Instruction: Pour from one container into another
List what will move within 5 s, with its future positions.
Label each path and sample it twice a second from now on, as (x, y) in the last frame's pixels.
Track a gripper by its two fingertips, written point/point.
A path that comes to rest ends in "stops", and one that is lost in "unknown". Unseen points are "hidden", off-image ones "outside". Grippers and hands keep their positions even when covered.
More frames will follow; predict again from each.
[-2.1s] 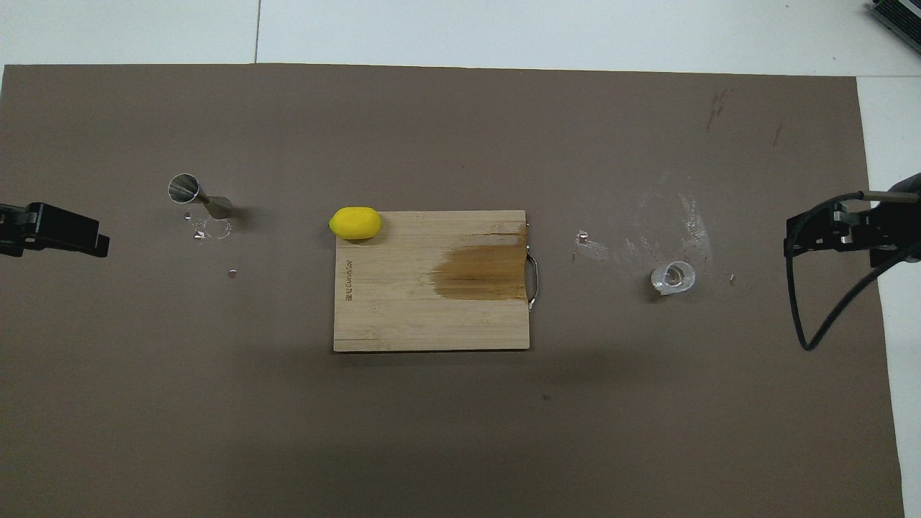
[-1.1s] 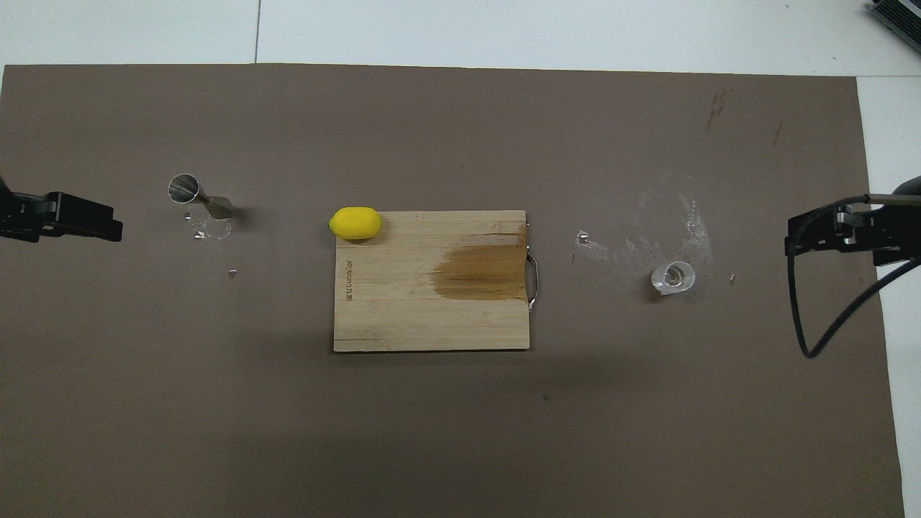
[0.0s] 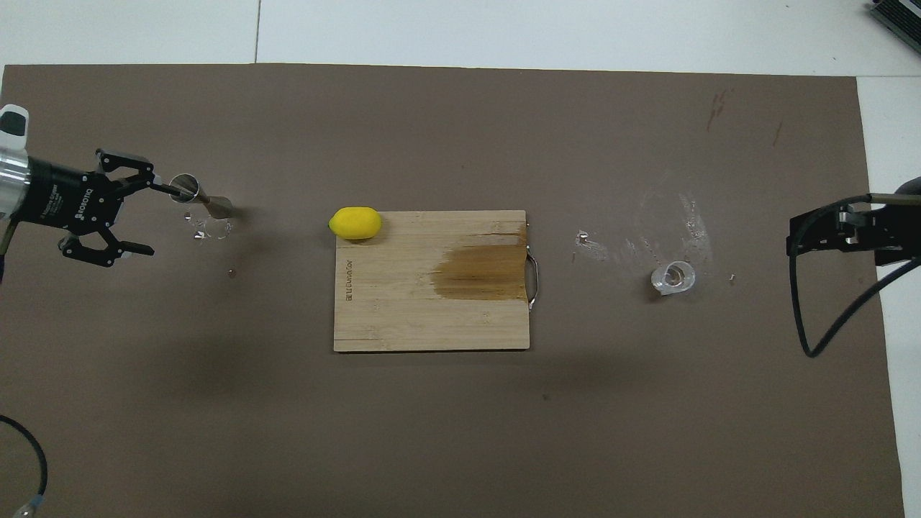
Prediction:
metal jigger: (200, 197) (200, 197) (200, 197) (200, 197) (200, 197) (200, 197) (200, 197) (201, 196) (207, 194) (269, 176) (386, 207)
robot's left gripper: (174, 193)/(151, 248) (158, 166)/(171, 221) (163, 168)/(187, 210) (170, 172)/(195, 212) (175, 179)/(197, 213) (173, 175)/(196, 208) (174, 173)/(198, 204) (184, 177)/(199, 197) (188, 177)/(203, 195) (255, 151)/(267, 176) (382, 183)/(394, 210)

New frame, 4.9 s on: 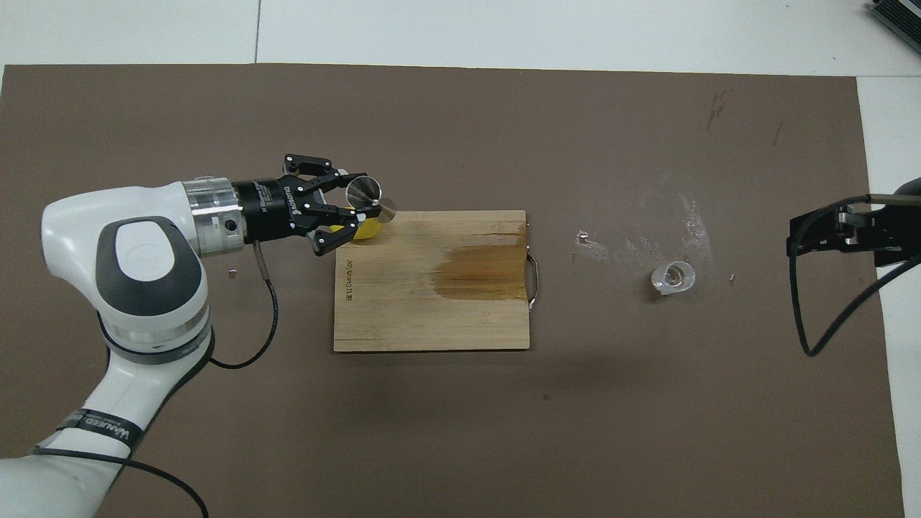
metal jigger: (370, 199) (465, 249) (476, 260) stops
small clear glass: (672, 278) (672, 278) (672, 278) (672, 278) (672, 278) (672, 278) (672, 278) (672, 277) (671, 274) (659, 265) (610, 256)
robot's left gripper: (364, 178)/(376, 205) (463, 231)/(479, 256) (473, 245)/(489, 269) (469, 238)/(499, 285) (426, 175)/(454, 234) (276, 97)/(298, 165) (183, 83)/(185, 151) (148, 144)/(93, 184) (100, 227)/(22, 235) (74, 245)/outside (68, 247)/outside
robot's right gripper: (876, 256)/(792, 247) (851, 258)/(775, 227) (798, 261)/(751, 210) (726, 263)/(705, 210) (716, 278)/(706, 227) (698, 290)/(689, 241) (682, 300)/(675, 251) (678, 301)/(670, 252) (665, 290)/(660, 263) (642, 277)/(639, 249) (593, 273)/(591, 244)

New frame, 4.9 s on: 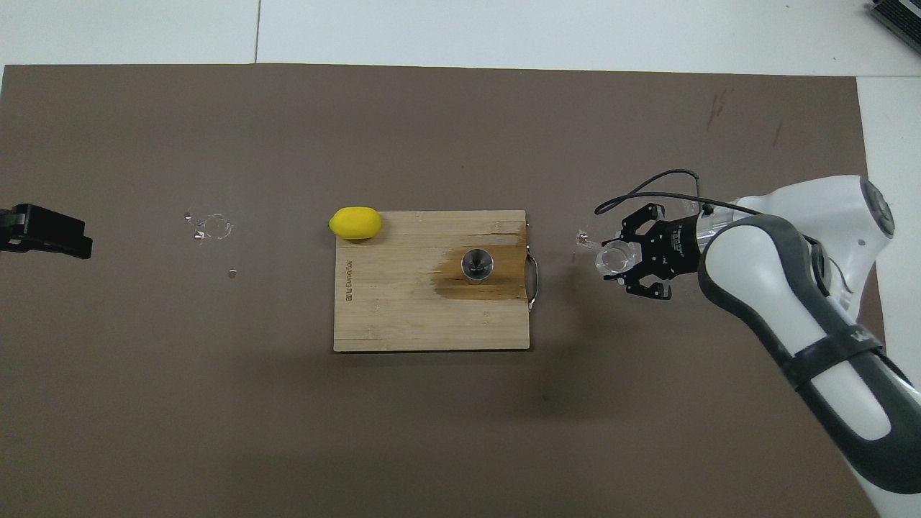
small clear glass: (616, 258) (582, 247) (539, 230) hidden hidden hidden hidden hidden hidden hidden (524, 247)
robot's right gripper: (601, 275)/(599, 246) (558, 256)/(560, 226) (526, 244)/(528, 213) (508, 256)/(506, 224) (511, 260)/(504, 229) (510, 264)/(498, 234) (510, 265)/(498, 235) (503, 272)/(493, 242) (502, 271)/(494, 240) (506, 268)/(500, 237) (532, 263)/(530, 232)

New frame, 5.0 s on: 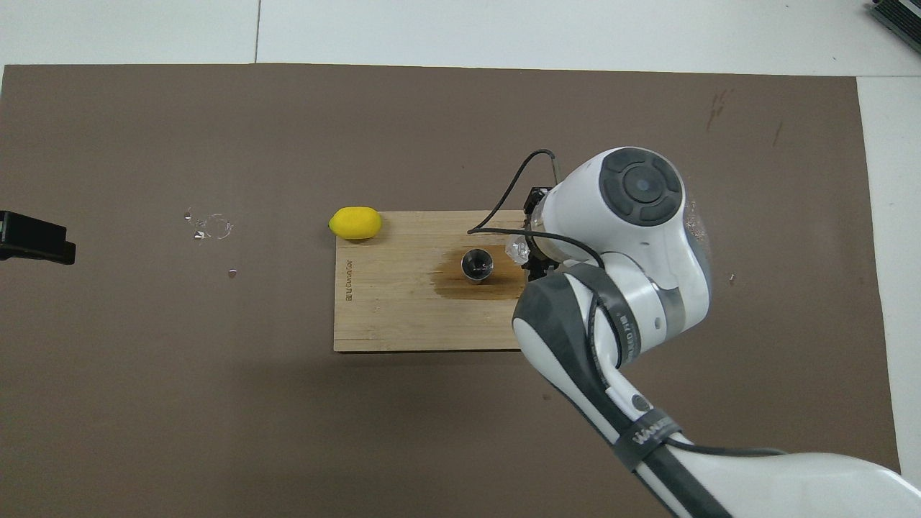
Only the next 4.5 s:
small clear glass: (521, 248) (601, 244) (647, 256) (672, 266) stops
robot's right gripper: (530, 263)/(528, 232) (600, 262)/(600, 234) (660, 270)/(662, 243) (663, 282)/(663, 255) (667, 289)/(667, 251) (692, 292)/(694, 243) (741, 295)/(734, 244) (725, 277)/(689, 239) (731, 263)/(672, 243) (815, 246)/(744, 228)

